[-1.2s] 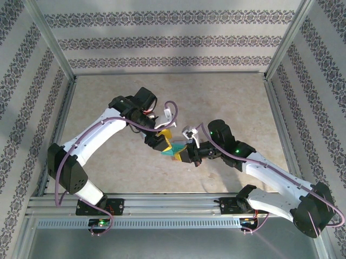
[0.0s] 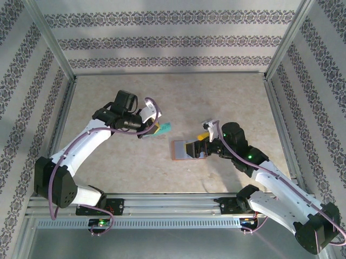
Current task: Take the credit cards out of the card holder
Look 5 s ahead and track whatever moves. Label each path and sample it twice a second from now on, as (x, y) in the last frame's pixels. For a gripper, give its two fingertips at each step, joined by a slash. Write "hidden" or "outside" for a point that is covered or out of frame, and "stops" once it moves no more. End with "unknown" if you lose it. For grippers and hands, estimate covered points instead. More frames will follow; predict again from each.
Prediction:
teal credit card: (159, 129) (152, 122) (148, 122) (148, 124) (149, 124) stops
robot's left gripper: (159, 128)/(160, 128) (152, 121)/(152, 122) (148, 121)/(148, 121) (148, 122)/(148, 123) (148, 124)/(148, 125) (149, 124)/(149, 124) (149, 125)/(149, 125) (149, 125)/(150, 126) (148, 122)/(149, 124) (134, 112)/(145, 127) (110, 116)/(129, 122)
robot's right gripper: (185, 145)/(197, 138) (191, 140)/(207, 137) (197, 138)/(214, 137) (198, 138)/(215, 137) (199, 138)/(216, 138) (199, 138)/(216, 138) (199, 138)/(217, 138) (200, 138)/(217, 138) (200, 138)/(217, 138) (203, 137)/(221, 137) (209, 135)/(228, 136)

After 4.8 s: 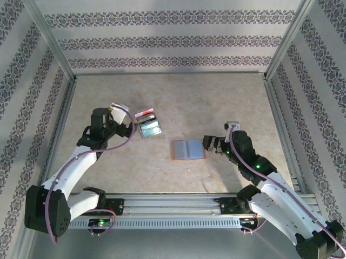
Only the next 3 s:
robot's left gripper: (118, 112)/(135, 121) (101, 121)/(121, 123) (96, 123)/(116, 123) (104, 121)/(123, 122) stops
robot's right gripper: (206, 136)/(225, 137) (217, 131)/(237, 131) (233, 126)/(254, 130) (235, 127)/(255, 131) (232, 126)/(252, 129) (227, 124)/(246, 125) (224, 122)/(243, 123)

